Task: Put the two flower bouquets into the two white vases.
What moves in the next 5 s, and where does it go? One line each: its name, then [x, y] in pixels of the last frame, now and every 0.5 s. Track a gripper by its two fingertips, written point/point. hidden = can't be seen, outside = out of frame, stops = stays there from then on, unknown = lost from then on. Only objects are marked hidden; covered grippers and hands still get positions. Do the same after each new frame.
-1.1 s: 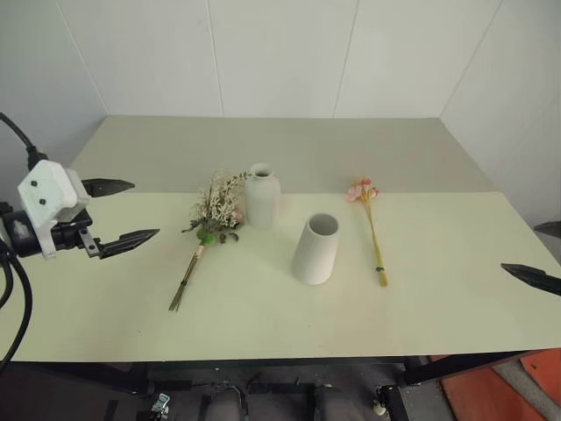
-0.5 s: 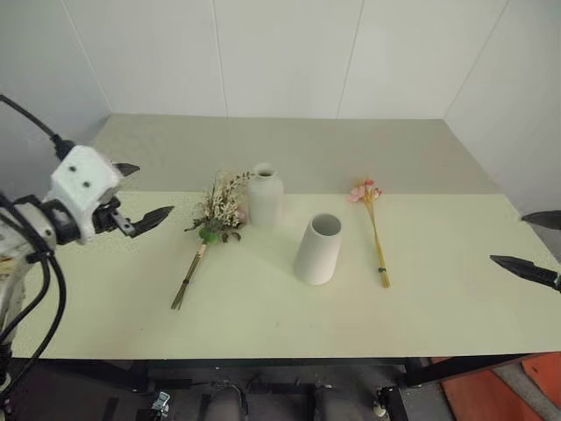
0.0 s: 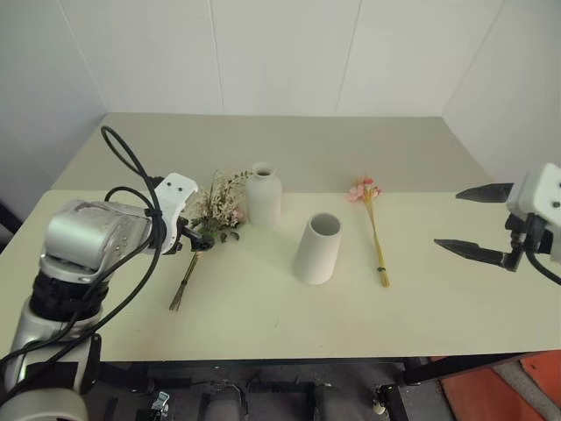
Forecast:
bouquet of pink roses and white flowers: [211, 224] [207, 199] [201, 168] [180, 87] [204, 42] [213, 49] [231, 53] [257, 64] [277, 96] [276, 107] [276, 108]
left gripper: [188, 223]/[214, 243] [190, 213]/[207, 226] [194, 193]/[201, 198] [198, 125]/[203, 126] [233, 72]/[238, 70] [240, 84]/[245, 83] [254, 93]/[259, 93] [268, 109]/[279, 112] [242, 135]/[268, 154] [214, 169]/[228, 209] [212, 193]/[218, 242]
right gripper: [455, 196]/[433, 240] [457, 197]/[434, 240] [463, 198]/[437, 242] [473, 209]/[444, 251] [479, 218]/[446, 261] [483, 219]/[450, 260] [486, 222]/[452, 262] [488, 224]/[453, 263] [483, 221]/[450, 259] [437, 197]/[407, 234] [389, 190]/[371, 224]

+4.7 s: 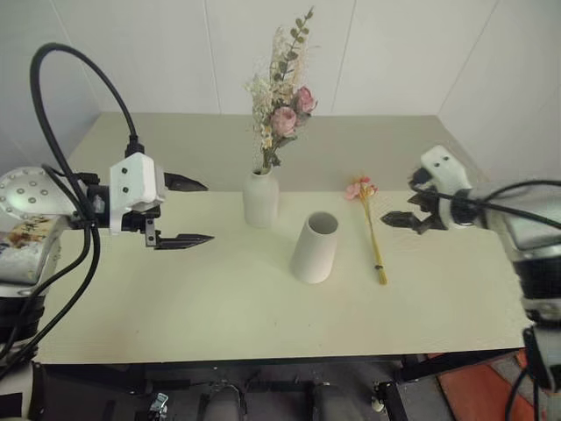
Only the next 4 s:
pink flower bouquet with yellow stems: [370, 218] [367, 217] [372, 187] [381, 116] [380, 63] [369, 113] [353, 167] [357, 167] [359, 167]
left gripper: [209, 189]/[215, 237] [214, 196]/[220, 246] [209, 200]/[217, 249] [195, 196]/[204, 245] [183, 195]/[194, 243] [176, 191]/[188, 240] [170, 188]/[185, 236] [166, 188]/[182, 236] [156, 189]/[172, 238]
right gripper: [408, 183]/[380, 218] [375, 194]/[365, 227] [365, 174]/[364, 200] [372, 119]/[368, 131] [365, 84]/[359, 87] [353, 130]/[346, 132] [349, 181]/[339, 188] [446, 211]/[426, 236] [529, 232]/[502, 271]

